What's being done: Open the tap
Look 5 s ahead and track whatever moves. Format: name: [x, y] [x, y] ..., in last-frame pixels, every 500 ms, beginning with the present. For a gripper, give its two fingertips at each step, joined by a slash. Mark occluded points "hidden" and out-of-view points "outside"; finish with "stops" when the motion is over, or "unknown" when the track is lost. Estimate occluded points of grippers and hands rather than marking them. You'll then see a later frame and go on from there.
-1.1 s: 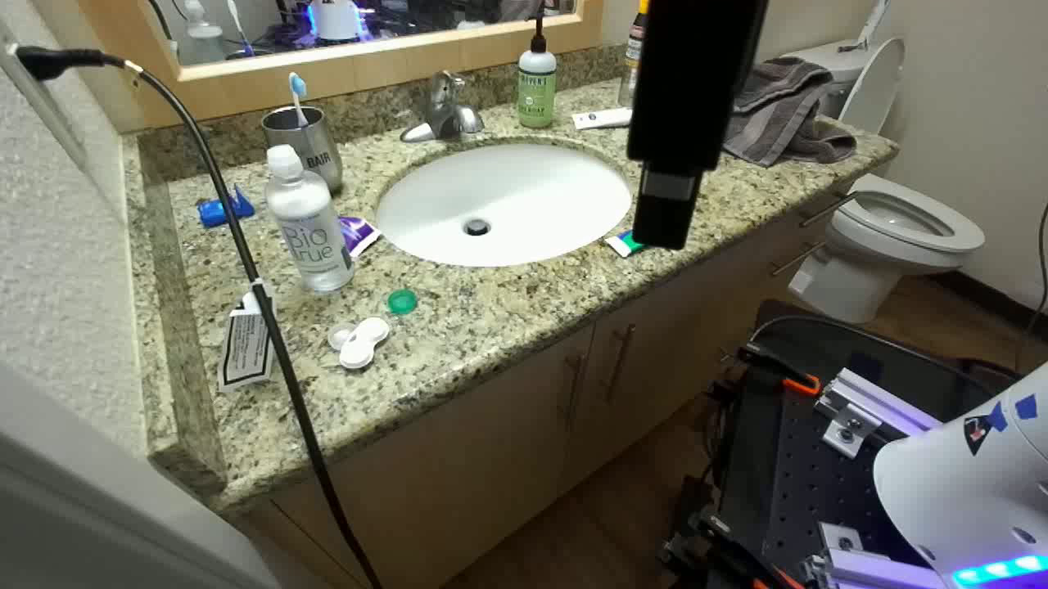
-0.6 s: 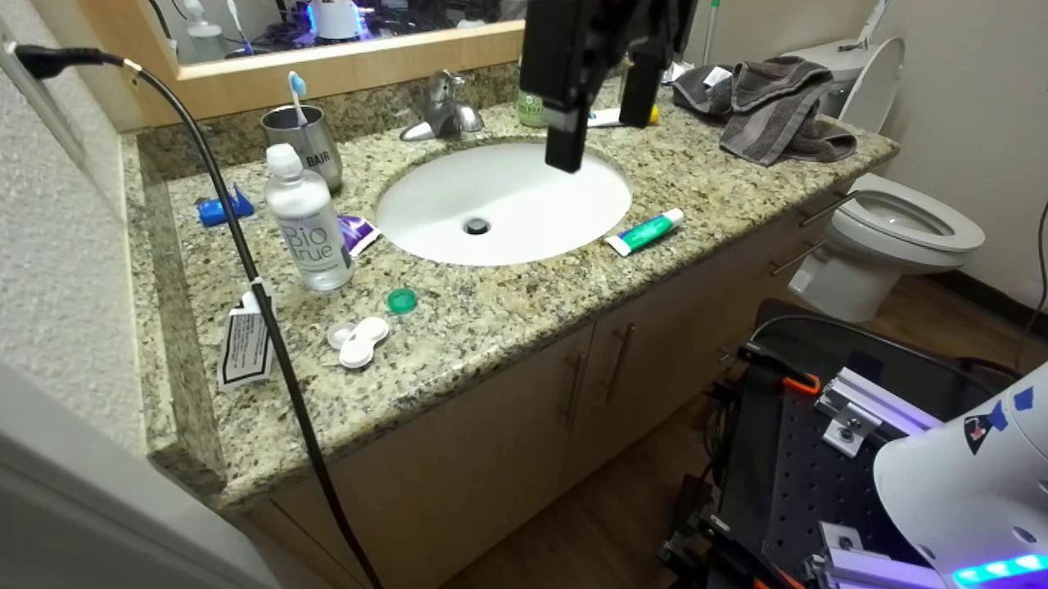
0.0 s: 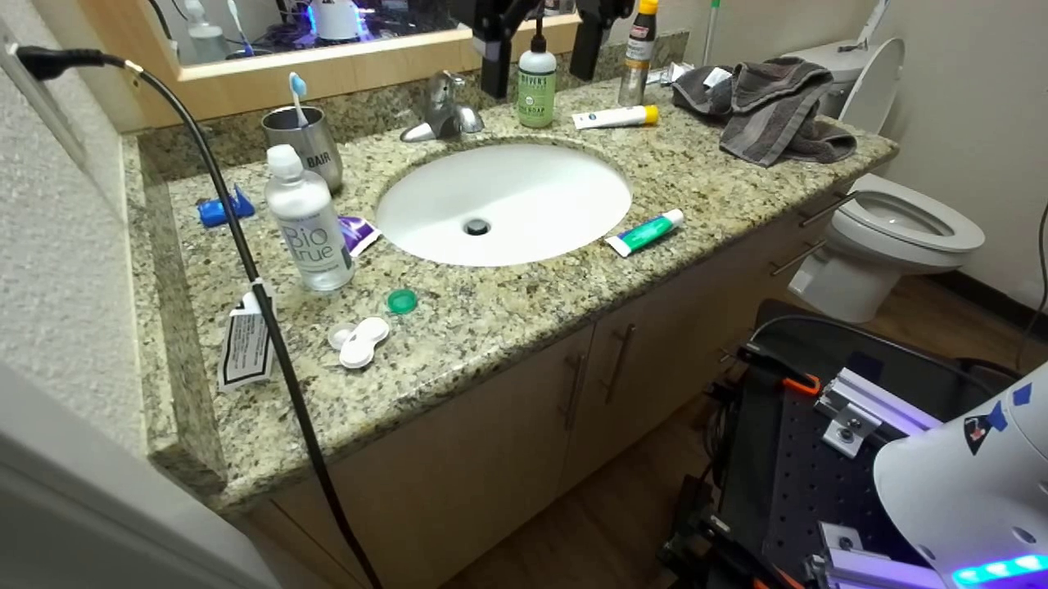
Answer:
gripper: [575, 74]/[499, 91] [599, 64]/[543, 83] [594, 62]/[537, 82] [564, 82]/[508, 97] [539, 89]/[484, 100] [527, 96]/[479, 108] [517, 96]/[466, 105] [487, 82]/[435, 86] [495, 94]/[443, 99] [488, 97]/[442, 101] [470, 102]/[451, 103]

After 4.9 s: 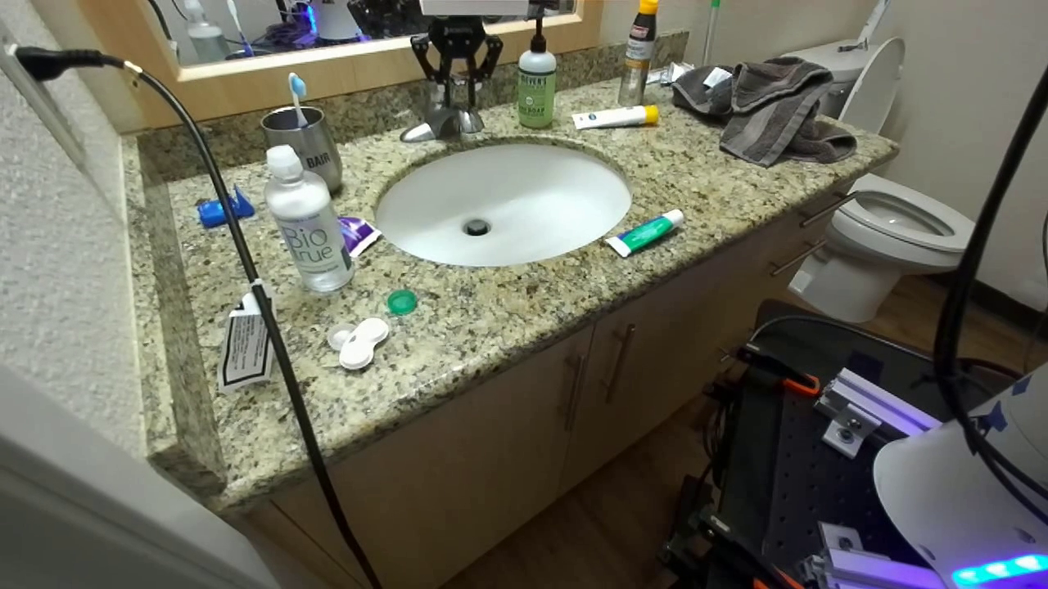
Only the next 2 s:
gripper: [471, 102]/[449, 104] [466, 99]/[450, 99] [452, 77]/[436, 76] [450, 32]/[427, 27] outside

